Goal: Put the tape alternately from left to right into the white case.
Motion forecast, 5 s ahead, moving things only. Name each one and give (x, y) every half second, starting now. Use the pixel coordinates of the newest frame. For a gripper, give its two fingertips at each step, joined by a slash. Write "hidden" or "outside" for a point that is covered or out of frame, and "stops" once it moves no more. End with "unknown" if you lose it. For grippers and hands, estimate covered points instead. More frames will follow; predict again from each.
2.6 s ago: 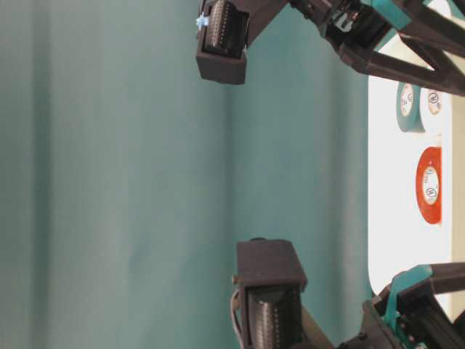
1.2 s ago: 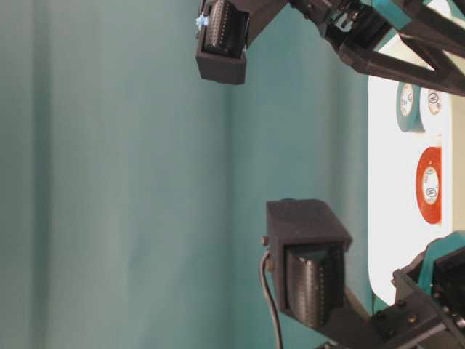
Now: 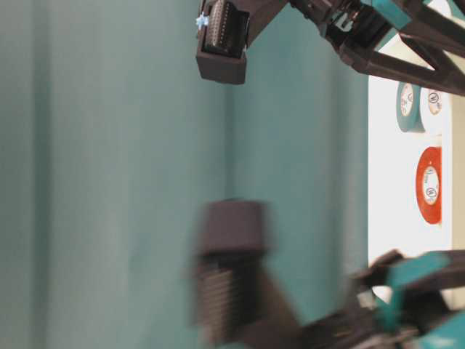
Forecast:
black tape roll: hidden (464, 247) (421, 237) (387, 218) (374, 196) (362, 175) (391, 169) (406, 166) (411, 164) stops
left gripper: outside outside (401, 225)/(420, 228) (394, 211)/(411, 213) (382, 189)/(397, 189) (371, 167)/(384, 165) (382, 170)/(395, 166) (389, 181)/(403, 178) (386, 201)/(414, 198) (409, 213)/(433, 224) (433, 224)/(451, 250)

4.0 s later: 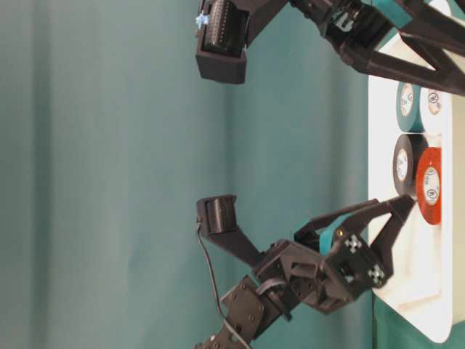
left gripper: (385, 201)/(415, 198) (410, 213)/(433, 224) (434, 224)/(452, 250) (454, 234)/(464, 272) (460, 240)/(464, 281) (464, 246)/(464, 290) stops
right gripper: (464, 90)/(464, 65) (464, 90)/(464, 65) (464, 90)/(464, 65) (464, 83)/(464, 57) (464, 59)/(464, 29) (464, 38)/(464, 4) outside outside outside outside outside

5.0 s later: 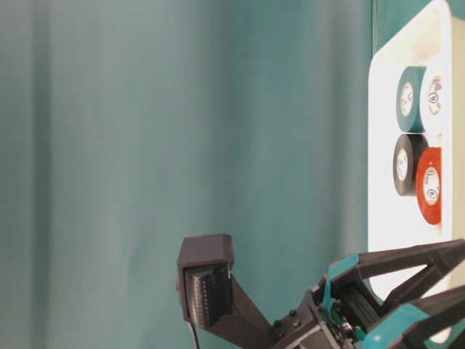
yellow tape roll: hidden hidden (432, 29) (420, 56) (405, 90) (392, 129) (387, 184) (392, 229) (403, 239) (416, 244) (427, 248)
left gripper: (464, 245)/(464, 289) (464, 245)/(464, 290) (464, 246)/(464, 291) (464, 257)/(464, 306) (464, 272)/(464, 326) (464, 291)/(464, 343) (464, 326)/(464, 348) (464, 335)/(464, 348) stops
right gripper: outside outside (436, 11)/(461, 0) (425, 44)/(448, 36) (410, 86)/(432, 83) (396, 132)/(417, 131) (389, 189)/(409, 190) (393, 235)/(415, 240) (403, 244)/(427, 250) (411, 247)/(435, 253) (409, 242)/(438, 248)

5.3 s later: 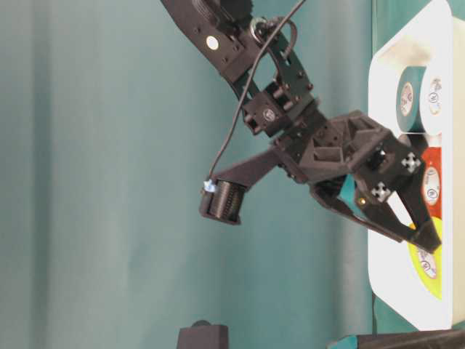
left gripper: (464, 335)/(464, 348) (464, 334)/(464, 348) (464, 333)/(464, 348) (464, 332)/(464, 348) (464, 324)/(464, 348) (464, 316)/(464, 348) (464, 304)/(464, 348) outside outside outside outside
right gripper: (402, 241)/(437, 249) (402, 210)/(442, 208) (408, 171)/(450, 160) (422, 123)/(464, 101) (430, 114)/(464, 88) (438, 106)/(464, 75) (445, 99)/(464, 67) (450, 88)/(464, 51) (451, 86)/(464, 48) (451, 86)/(464, 48) (454, 83)/(464, 44)

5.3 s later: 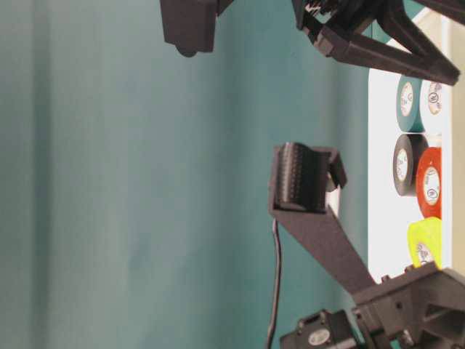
blue tape roll: hidden hidden hidden hidden hidden hidden hidden hidden (383, 260) (366, 245) (373, 235)
left gripper: outside outside outside outside outside outside outside outside (373, 262)/(379, 264) (359, 249)/(364, 250) (366, 238)/(373, 238)

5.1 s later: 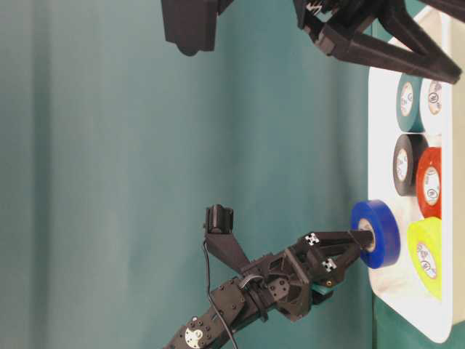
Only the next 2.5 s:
blue tape roll: (376, 234) (399, 234) (409, 233) stops
left gripper: (368, 237)/(375, 236) (368, 232)/(377, 234) (364, 243)/(373, 247) (366, 261)/(390, 270) (386, 278)/(420, 297) (417, 294)/(457, 326)

